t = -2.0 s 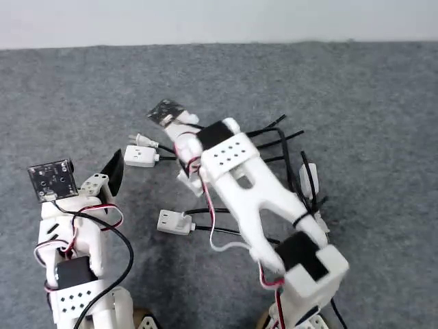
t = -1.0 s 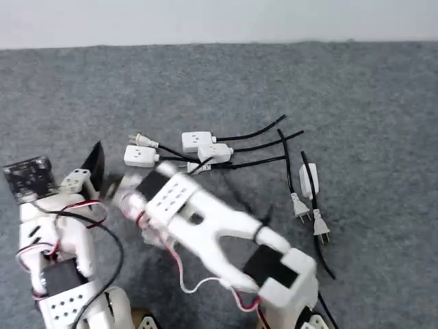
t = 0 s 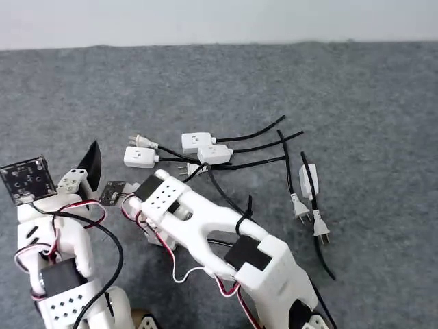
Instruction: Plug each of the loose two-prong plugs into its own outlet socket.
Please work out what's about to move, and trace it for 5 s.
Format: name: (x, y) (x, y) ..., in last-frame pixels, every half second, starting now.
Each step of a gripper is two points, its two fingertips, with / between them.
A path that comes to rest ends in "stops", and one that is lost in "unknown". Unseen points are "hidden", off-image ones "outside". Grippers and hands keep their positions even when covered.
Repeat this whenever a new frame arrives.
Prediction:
white outlet socket with black cord: (192, 229) (207, 209) hidden hidden hidden hidden (402, 150) stops
left gripper: (42, 156)/(96, 140) (42, 156)/(96, 140) (52, 156)/(105, 142) (64, 156)/(118, 146) (73, 157)/(127, 149) (77, 159)/(132, 151) (82, 160)/(137, 153) (86, 160)/(140, 154) stops
right gripper: (168, 230)/(177, 215) (184, 211)/(195, 196) (234, 180)/(247, 167) (313, 154)/(328, 147) (379, 142)/(397, 140) (381, 140)/(398, 140) (382, 138)/(399, 139) (375, 129)/(397, 131) (345, 113)/(367, 114) (317, 118)/(338, 115) (312, 124)/(334, 120)

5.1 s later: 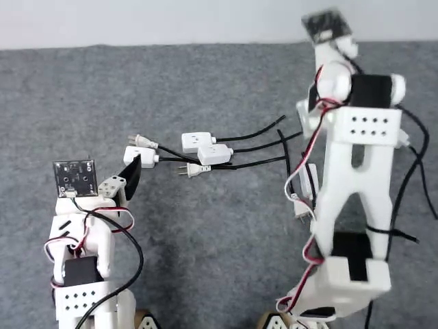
left gripper: (88, 158)/(141, 154) (90, 156)/(142, 154) (97, 157)/(148, 157) (114, 159)/(163, 166) (133, 160)/(181, 178) (120, 155)/(170, 174) (117, 152)/(164, 167) (114, 153)/(161, 165) (107, 154)/(154, 163) (99, 155)/(147, 161) (96, 155)/(144, 160)
right gripper: (311, 125)/(333, 121) (294, 178)/(314, 171) (288, 196)/(309, 188) (287, 201)/(307, 194) (286, 202)/(307, 194) (286, 202)/(306, 194) (276, 201)/(296, 192) (234, 196)/(251, 181) (216, 187)/(232, 167) (204, 176)/(219, 152) (202, 168)/(215, 145)

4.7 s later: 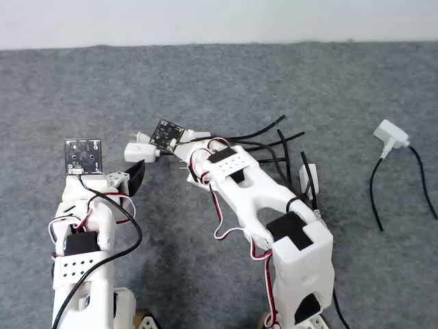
white outlet socket with black cord: (159, 154) (160, 149) (162, 145) (161, 145) (161, 145) (160, 145) (157, 153) (156, 159) stops
white outlet socket with black cord: (233, 150) (234, 150) (235, 150) (233, 152) (230, 154) (228, 156) (228, 161) hidden (233, 228) stops
white two-prong plug with black cord: (223, 164) (223, 159) (223, 158) (222, 158) (220, 158) (219, 158) (220, 163) (222, 169) (218, 218) (217, 252) (222, 260)
right gripper: (199, 172)/(214, 146) (204, 164)/(216, 144) (204, 162)/(216, 144) (203, 162)/(214, 144) (201, 163)/(212, 145) (201, 164)/(210, 146) (202, 167)/(210, 152) (207, 174)/(215, 159) (205, 218)/(212, 202) (204, 251)/(210, 229) (205, 256)/(212, 228)

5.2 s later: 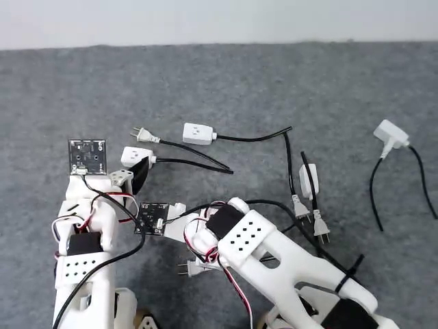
white outlet socket with black cord: (233, 232) (231, 234) (230, 229) (229, 223) (229, 216) stops
left gripper: (99, 152)/(149, 156) (99, 152)/(149, 156) (99, 152)/(149, 156) (99, 152)/(149, 156) (98, 152)/(147, 156) (92, 153)/(142, 155) (88, 153)/(138, 154) stops
right gripper: (205, 256)/(213, 227) (200, 260)/(207, 232) (204, 248)/(212, 221) (207, 235)/(218, 211) (209, 231)/(220, 208) (202, 256)/(211, 233) (198, 276)/(205, 253) (200, 277)/(206, 256) (202, 277)/(207, 259) (201, 275)/(205, 262) (201, 275)/(204, 265)

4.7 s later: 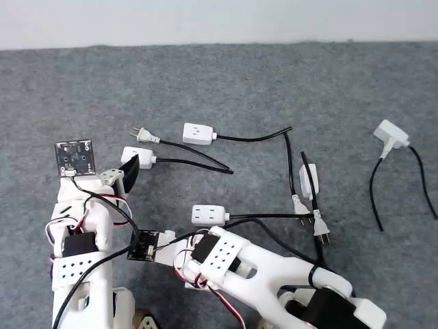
left gripper: (88, 153)/(138, 154) (89, 153)/(139, 155) (94, 153)/(144, 156) (113, 162)/(163, 180) (130, 170)/(179, 200) (138, 171)/(185, 202) (146, 173)/(191, 205) (153, 174)/(196, 207) (153, 174)/(196, 209) (154, 174)/(195, 211) (147, 175)/(189, 210)
right gripper: (201, 273)/(204, 264) (201, 271)/(204, 261) (203, 251)/(207, 241) (203, 238)/(208, 229) (204, 228)/(209, 219) (207, 226)/(212, 218) (209, 225)/(215, 216) (211, 224)/(217, 216) (208, 228)/(214, 219) (205, 231)/(211, 222) (202, 233)/(207, 224)

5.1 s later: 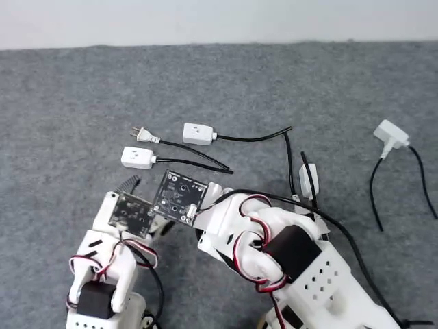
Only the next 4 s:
left gripper: (140, 176)/(183, 208) (132, 166)/(177, 198) (133, 166)/(177, 197) (145, 172)/(188, 203) (158, 175)/(198, 209) (163, 175)/(202, 212) (162, 175)/(202, 210) (156, 173)/(198, 204) (150, 171)/(195, 197)
right gripper: (201, 232)/(206, 223) (198, 236)/(204, 227) (206, 233)/(212, 224) (209, 228)/(214, 219) (207, 226)/(213, 217) (207, 227)/(212, 218) (208, 226)/(213, 217) (210, 222)/(216, 214) (213, 219)/(219, 210)

